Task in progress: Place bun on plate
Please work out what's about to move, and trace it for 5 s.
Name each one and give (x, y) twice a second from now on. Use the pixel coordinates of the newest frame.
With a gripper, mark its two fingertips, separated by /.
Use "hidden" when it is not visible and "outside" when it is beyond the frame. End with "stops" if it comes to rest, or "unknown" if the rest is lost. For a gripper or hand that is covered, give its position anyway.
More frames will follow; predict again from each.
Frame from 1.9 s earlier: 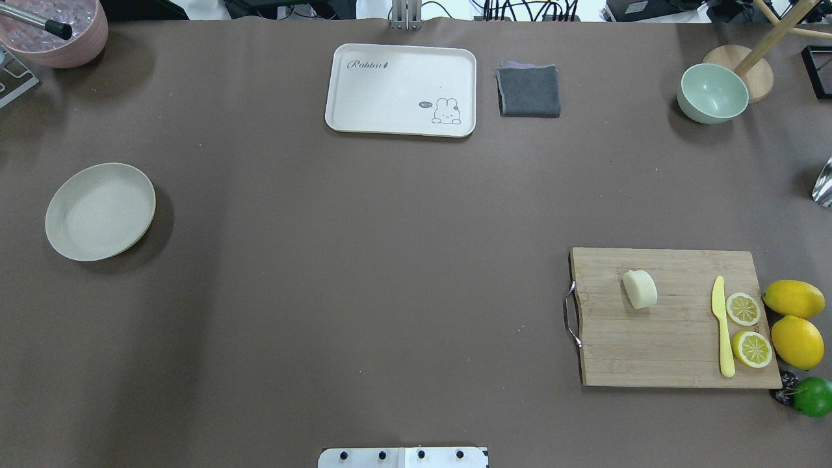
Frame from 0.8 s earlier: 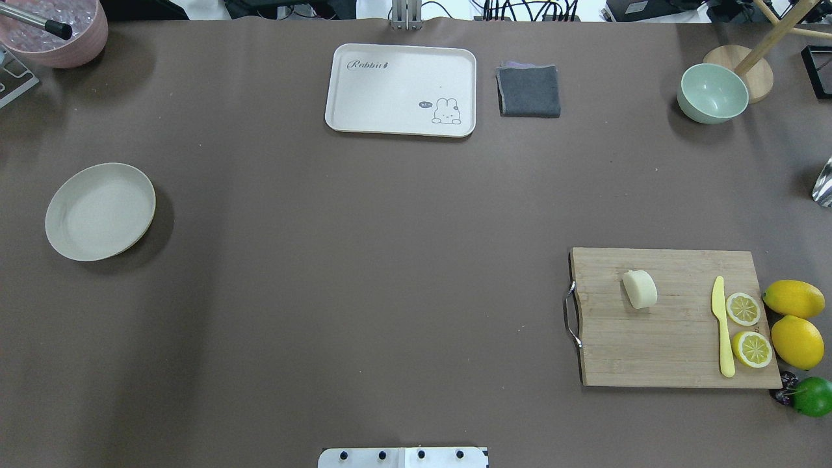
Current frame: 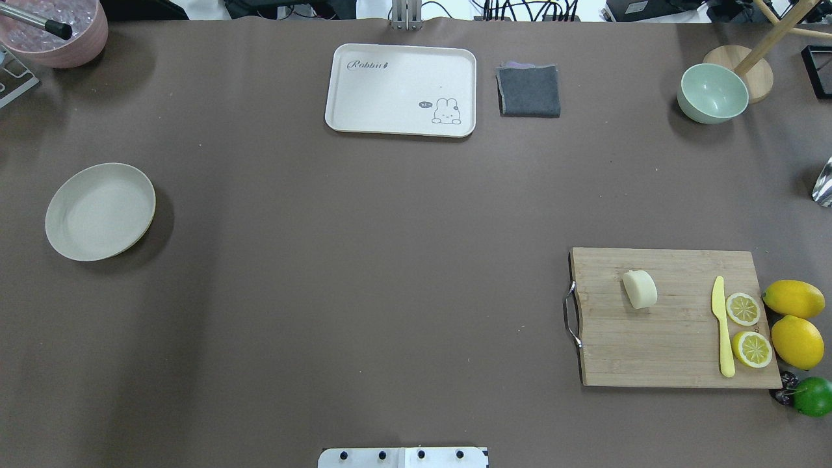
round cream plate: (100, 212) (100, 212) (100, 212) (100, 212) (100, 212) (100, 212) (99, 212) (99, 212) (116, 206) (210, 194) (288, 214)
robot's left gripper: outside outside outside outside/(12, 190) (17, 188)/(58, 191) (31, 198)/(65, 202) (39, 204)/(61, 206) (46, 208)/(58, 209) (63, 200)/(65, 200) (148, 191)/(150, 191) (301, 230)/(303, 230)
robot's right gripper: outside outside outside outside outside outside outside outside outside outside (745, 207)/(795, 200)

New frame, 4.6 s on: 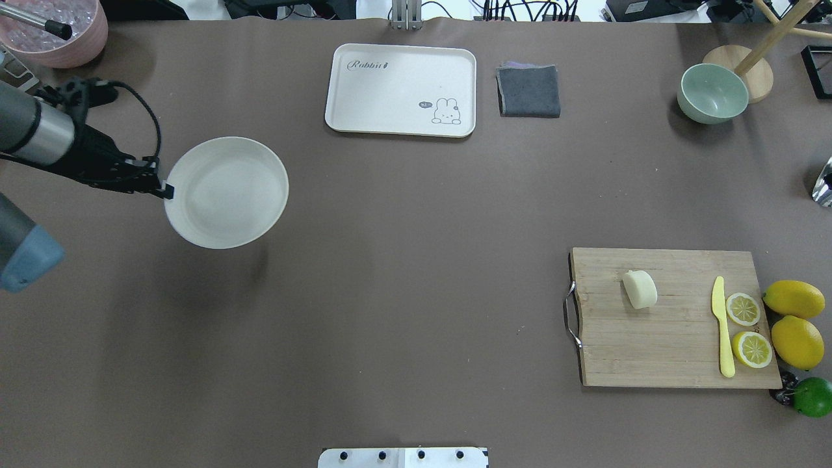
round cream plate: (226, 192) (300, 218) (374, 243) (410, 256) (408, 256) stops
white steamed bun: (640, 289) (640, 289) (640, 289) (640, 289) (640, 289) (640, 289) (634, 289) (596, 276) (509, 257) (431, 257) (406, 257)
robot's left gripper: (175, 196)/(177, 196) (319, 237)/(322, 236) (352, 258)/(354, 258) (353, 260)/(355, 260) (351, 260)/(353, 259) (350, 259)/(352, 259) (342, 256)/(359, 254) (314, 238)/(348, 234) (222, 226)/(258, 226) (164, 216)/(201, 220) (150, 214)/(189, 218)
robot's right gripper: (827, 184)/outside (730, 213)/(781, 206) (648, 256)/(698, 248) (628, 278)/(675, 270) (623, 286)/(667, 277) (619, 295)/(659, 286) (621, 294)/(647, 288) (602, 276)/(609, 275) (506, 259)/(514, 258) (421, 261)/(429, 260) (402, 259)/(410, 259)

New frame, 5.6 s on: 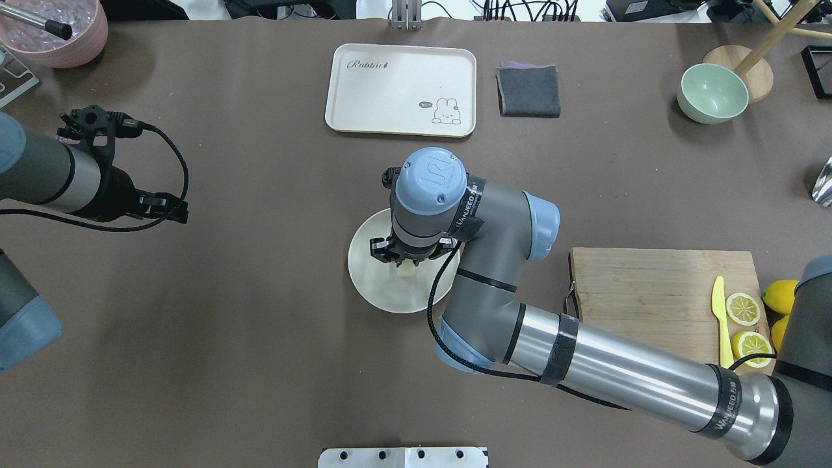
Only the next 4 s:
robot's left gripper: (144, 213)/(184, 217) (143, 213)/(183, 217) (95, 215)/(137, 220) outside outside outside outside outside outside
robot's right gripper: (400, 261)/(415, 260) (387, 249)/(433, 246) (467, 223)/(518, 219) (642, 195)/(689, 185) (808, 204)/outside outside outside outside outside

